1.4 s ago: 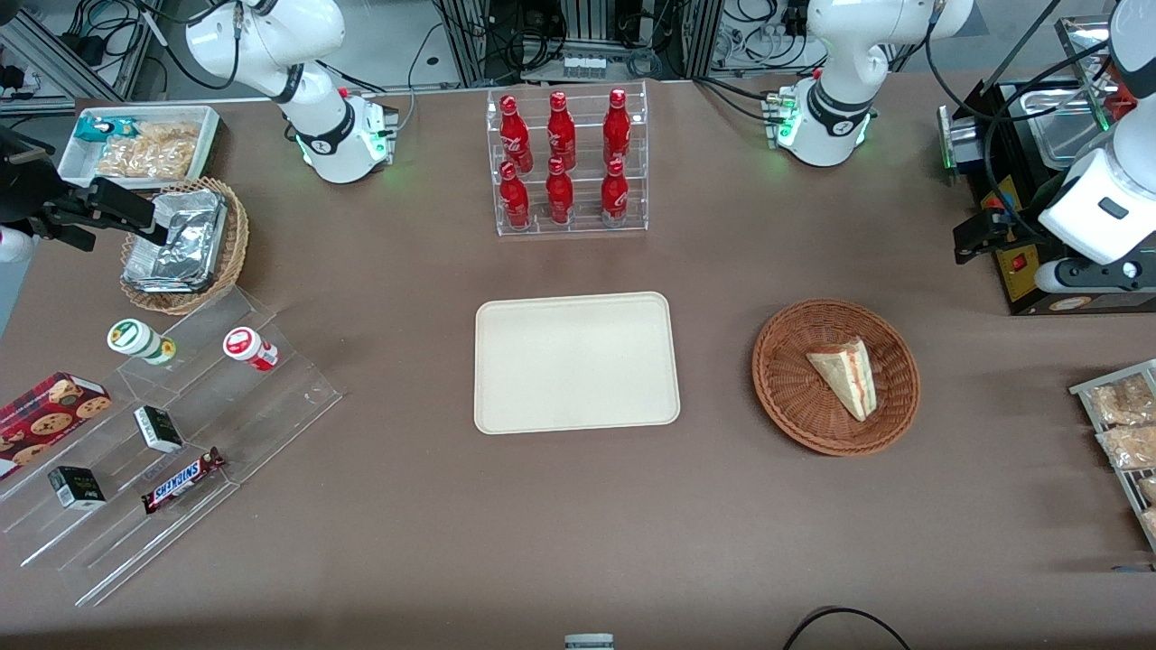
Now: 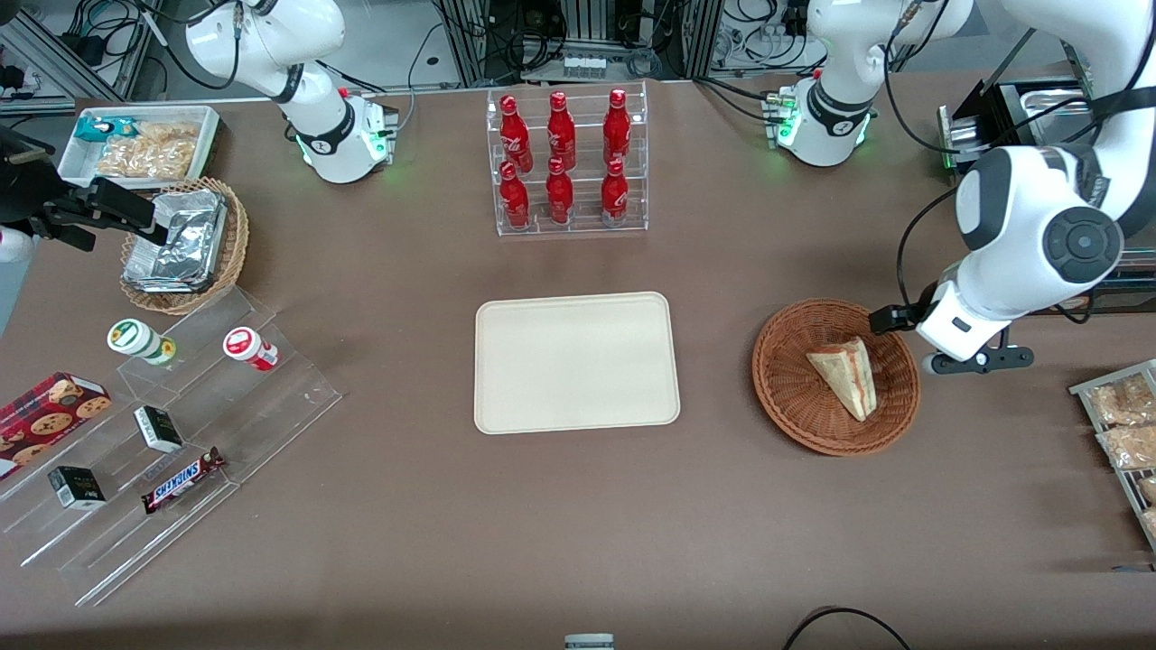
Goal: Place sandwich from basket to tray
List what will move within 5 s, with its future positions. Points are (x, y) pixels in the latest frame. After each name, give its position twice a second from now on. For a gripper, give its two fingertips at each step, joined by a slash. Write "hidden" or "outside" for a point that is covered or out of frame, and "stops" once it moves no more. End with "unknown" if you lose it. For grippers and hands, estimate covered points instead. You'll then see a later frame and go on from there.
triangular sandwich: (845, 377) (845, 377) (845, 377) (845, 377) (846, 378) (848, 380) (835, 376) (761, 369) (668, 372) (626, 373) (605, 373)
gripper: (880, 330)/(937, 323) (858, 353)/(903, 328) (852, 357)/(893, 329) (843, 360)/(883, 332) (838, 364)/(877, 336) (832, 368)/(855, 348) (837, 360)/(848, 352) (759, 344)/(767, 341) (663, 351)/(670, 349) (596, 350)/(604, 348) (575, 349)/(582, 347)

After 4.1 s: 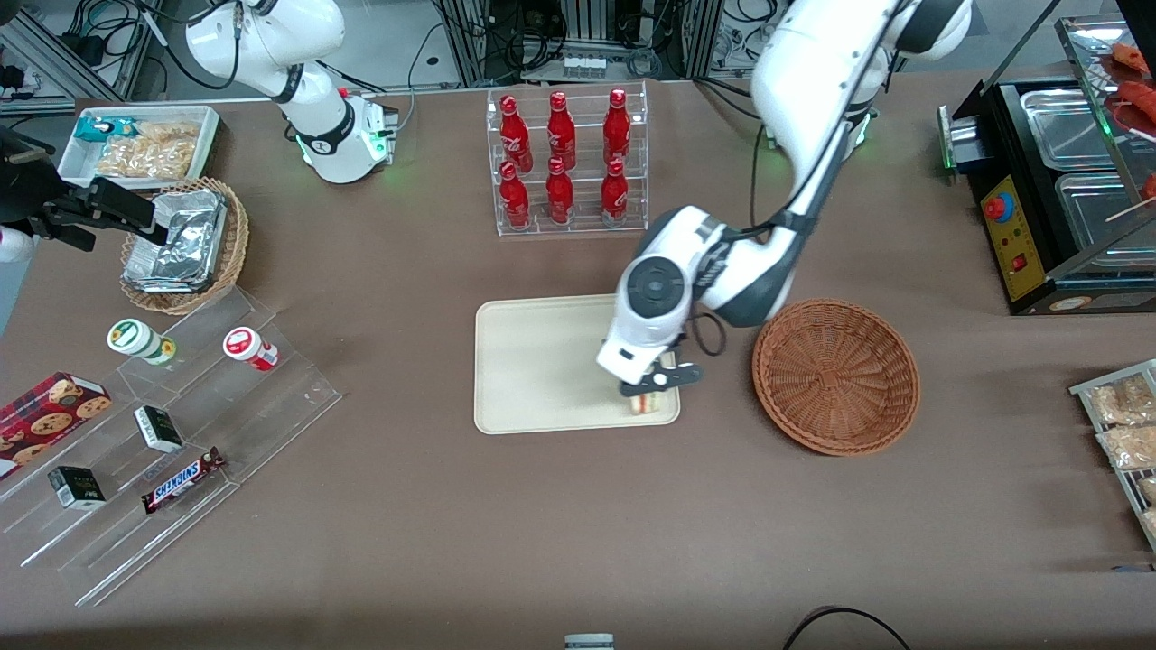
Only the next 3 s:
triangular sandwich: (641, 374) (620, 373) (600, 373) (579, 372) stops
gripper: (641, 353)/(648, 351) (585, 349)/(592, 347) (573, 351)/(584, 348) (549, 356)/(595, 344) (618, 343)/(672, 325) (727, 337)/(785, 318) (836, 299)/(899, 286)

